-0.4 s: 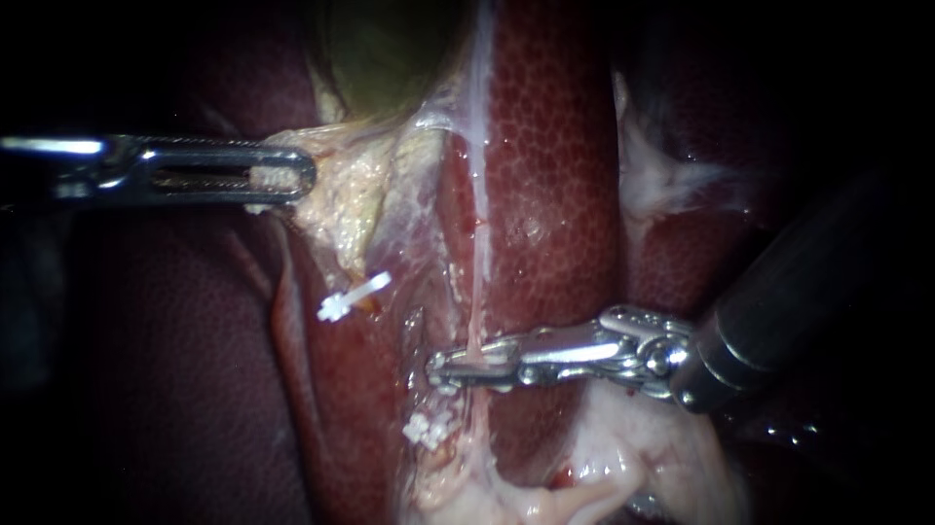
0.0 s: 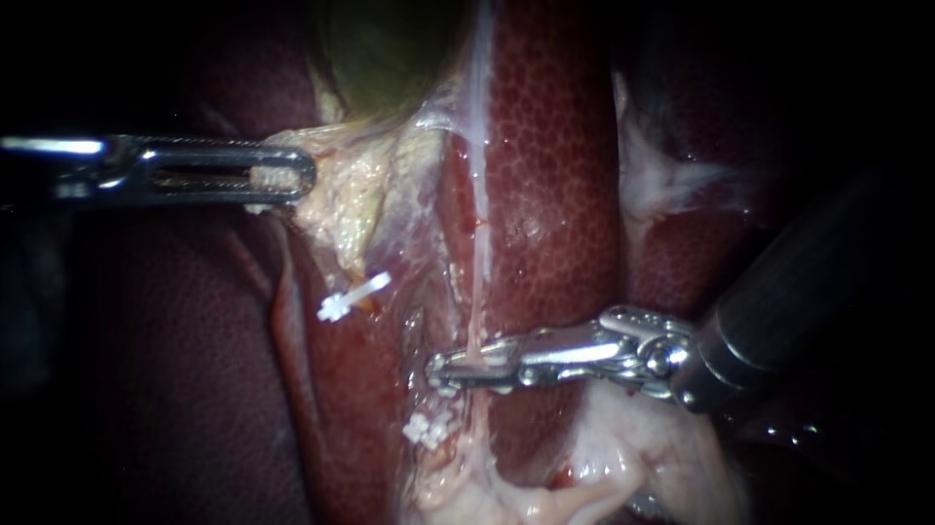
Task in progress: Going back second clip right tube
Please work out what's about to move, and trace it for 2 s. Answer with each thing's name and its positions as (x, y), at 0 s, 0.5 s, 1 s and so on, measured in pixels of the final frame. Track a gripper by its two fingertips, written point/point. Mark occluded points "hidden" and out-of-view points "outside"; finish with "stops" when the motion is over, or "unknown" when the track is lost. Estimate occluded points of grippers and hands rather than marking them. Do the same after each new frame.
left gripper: (314, 171)/(308, 179) (314, 171)/(308, 179) (312, 172)/(306, 181) (309, 173)/(303, 182) (334, 191)/(328, 201)
right gripper: (434, 360)/(431, 378) (459, 347)/(447, 407) (488, 320)/(481, 393) (549, 260)/(550, 344) (564, 246)/(568, 334)

